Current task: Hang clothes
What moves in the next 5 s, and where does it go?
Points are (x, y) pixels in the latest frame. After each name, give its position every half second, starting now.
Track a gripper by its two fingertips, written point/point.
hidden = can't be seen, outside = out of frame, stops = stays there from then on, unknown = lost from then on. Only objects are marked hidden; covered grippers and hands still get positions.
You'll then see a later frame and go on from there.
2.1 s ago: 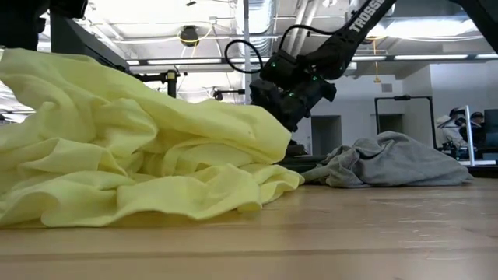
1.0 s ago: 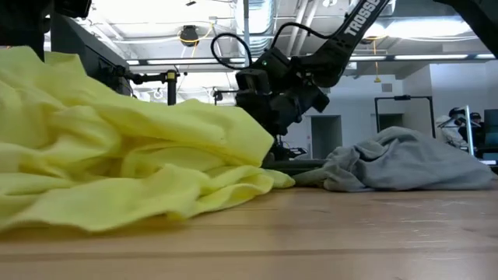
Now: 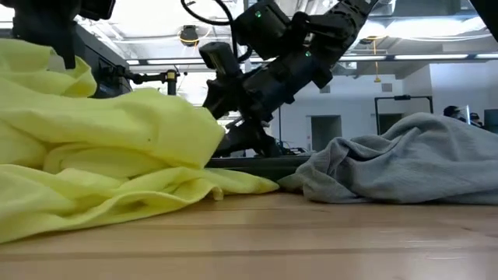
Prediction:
yellow t-shirt: (87, 153) (86, 155) (84, 155) (83, 150) (82, 147) (82, 143) (86, 144) (86, 144) (90, 136) (95, 126) (100, 117)
dark grey plastic hanger: hidden hidden hidden (211, 51) (265, 8) (279, 18) (275, 26) (289, 17) (270, 15) (242, 15) (214, 14)
robot's left gripper: (70, 68)/(70, 68) (79, 74)/(79, 74) (70, 64)/(70, 64) (71, 44)/(71, 44) (92, 15)/(92, 15) (95, 6)/(95, 6) outside (90, 15)/(90, 15) (100, 4)/(100, 4) outside outside
robot's right gripper: (186, 130)/(200, 150) (162, 135)/(170, 153) (188, 117)/(190, 121) (321, 40)/(321, 43) outside outside (423, 4)/(419, 9) outside outside outside/(339, 1) (264, 10)/(264, 14)

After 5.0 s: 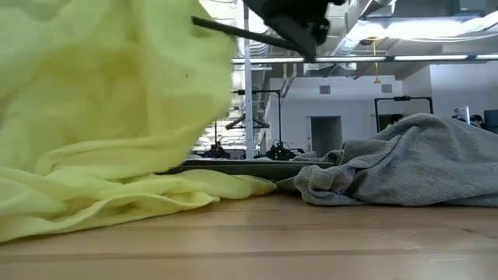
yellow t-shirt: (100, 117) (94, 119) (92, 121) (86, 117) (87, 116) (92, 134) (97, 175) (97, 177) (97, 177) (91, 176) (83, 170)
dark grey plastic hanger: (214, 14) (196, 10) (183, 14) (163, 6) (146, 18) (133, 61) (124, 124) (124, 138) (124, 138) (110, 140) (94, 131)
dark grey plastic hanger: (247, 170) (247, 170) (247, 170) (244, 168) (240, 166) (240, 167) (240, 167) (240, 166) (239, 167) (222, 172) (198, 178)
robot's left gripper: outside outside outside outside outside (181, 10)/(183, 2) (182, 13)/(184, 5) (158, 43)/(160, 39) (113, 112)/(113, 110) (125, 130)/(124, 128) (124, 135)/(123, 133)
robot's right gripper: (264, 10)/(264, 14) outside/(247, 2) outside outside (195, 21)/(196, 25) (173, 49)/(173, 53) (175, 61)/(178, 80) (185, 106)/(193, 129) (183, 116)/(195, 139) (138, 125)/(154, 151) (126, 142)/(130, 148)

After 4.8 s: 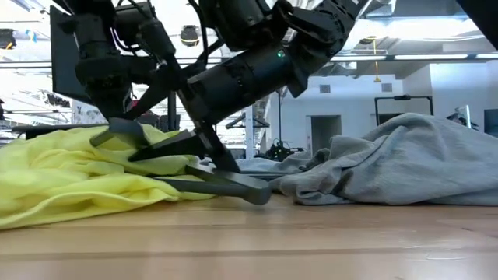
yellow t-shirt: (82, 175) (84, 162) (89, 142) (92, 122) (87, 125) (89, 125) (91, 126) (92, 125) (92, 123) (94, 118) (95, 114)
dark grey plastic hanger: (89, 142) (102, 115) (113, 74) (118, 34) (120, 38) (128, 41) (135, 43) (140, 45) (139, 44) (139, 31) (141, 21)
robot's left gripper: (124, 136)/(123, 135) (132, 104)/(130, 101) (136, 43)/(134, 36) outside (110, 9)/(110, 2) (146, 27)/(147, 23) (156, 46)/(157, 42) (158, 31)/(159, 27) (145, 30)/(148, 26) (149, 27)/(150, 20) (156, 26)/(157, 18)
robot's right gripper: (118, 133)/(133, 156) (133, 129)/(136, 133) (170, 74)/(172, 77) (184, 29)/(185, 32) (187, 31)/(188, 34) (218, 23)/(219, 26) (216, 48)/(215, 51) (216, 59)/(215, 62) (217, 59)/(217, 63) (220, 52)/(219, 55) (228, 36)/(227, 39)

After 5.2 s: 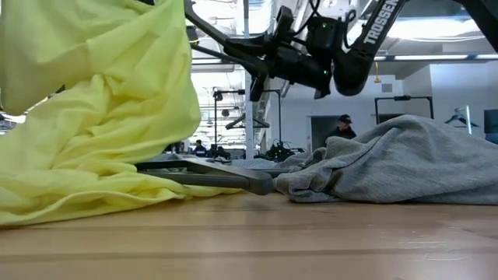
yellow t-shirt: (95, 113) (95, 111) (95, 110) (97, 109) (95, 109) (94, 109) (100, 108) (106, 107) (113, 107) (119, 107) (127, 106)
dark grey plastic hanger: (142, 19) (144, 6) hidden hidden hidden hidden hidden (148, 5) (148, 9) (143, 10) (124, 2)
dark grey plastic hanger: (198, 173) (198, 173) (198, 173) (199, 172) (200, 171) (206, 170) (216, 170) (227, 170) (244, 171) (255, 172) (254, 173)
robot's left gripper: (155, 19)/(155, 17) outside outside outside outside outside outside outside outside (144, 2)/(144, 1) (148, 10)/(149, 9)
robot's right gripper: (227, 36)/(225, 40) (257, 11)/(251, 29) (211, 48)/(211, 65) (182, 24)/(184, 44) (175, 25)/(181, 44) (164, 43)/(164, 45) (213, 86)/(213, 86) (246, 81)/(246, 81) (265, 66)/(265, 66) (269, 66)/(269, 66) (261, 14)/(261, 14)

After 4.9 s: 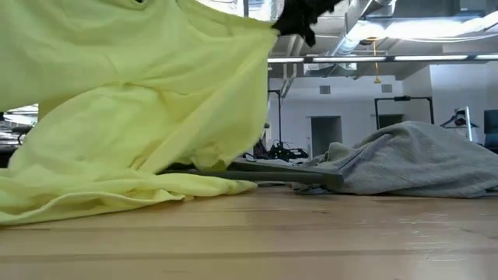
yellow t-shirt: (126, 107) (131, 103) (146, 103) (156, 103) (157, 104) (162, 106) (185, 113) (185, 109) stops
dark grey plastic hanger: (124, 2) (124, 2) (151, 3) (167, 3) (167, 2) (178, 4) (230, 16) (230, 19) (232, 17) stops
robot's left gripper: (142, 10)/(142, 9) (169, 17)/(169, 16) outside outside outside outside outside outside (160, 2)/(160, 0) outside outside
robot's right gripper: (268, 32)/(268, 32) outside outside outside/(244, 2) (249, 7)/(249, 10) (246, 2)/(246, 6) (255, 9)/(255, 12) (257, 0)/(257, 3) (257, 0)/(257, 4) outside outside

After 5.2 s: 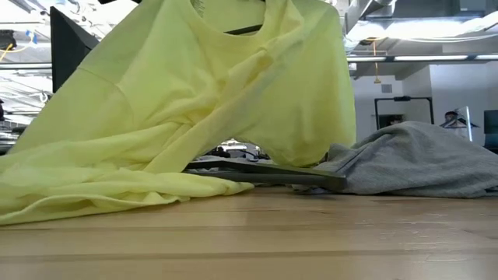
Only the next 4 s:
yellow t-shirt: (188, 107) (188, 107) (188, 106) (186, 101) (175, 95) stops
dark grey plastic hanger: (232, 14) (232, 14) (232, 12) (232, 3) hidden hidden hidden hidden hidden
robot's left gripper: (143, 2)/outside (153, 11)/(153, 2) (134, 10)/(134, 10) (108, 9)/(108, 9) outside outside outside outside outside

